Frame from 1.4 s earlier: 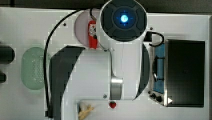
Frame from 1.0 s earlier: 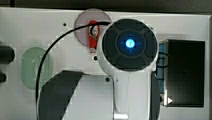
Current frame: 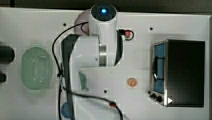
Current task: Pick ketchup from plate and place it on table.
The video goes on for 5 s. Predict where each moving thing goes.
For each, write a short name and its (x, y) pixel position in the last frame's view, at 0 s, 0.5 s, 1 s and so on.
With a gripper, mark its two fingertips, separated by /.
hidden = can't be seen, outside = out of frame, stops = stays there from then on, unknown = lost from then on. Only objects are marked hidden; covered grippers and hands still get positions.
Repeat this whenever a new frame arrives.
red ketchup bottle: (93, 36) hidden hidden hidden hidden hidden hidden hidden (118, 34) hidden (106, 74)
gripper: (108, 59)/(93, 50) (105, 48)/(90, 44) (103, 37)/(89, 34) (102, 39)/(89, 38) (100, 38)/(89, 37) (99, 33)/(90, 32) (101, 33)/(91, 32) (110, 26)/(97, 23) (124, 48)/(113, 44) (118, 76)/(109, 72) (118, 78)/(107, 74)

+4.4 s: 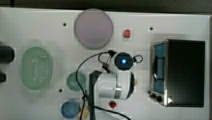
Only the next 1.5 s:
gripper: (119, 72)/(109, 69) (117, 78)/(108, 75) (120, 75)/(106, 70) (122, 62)/(108, 52)

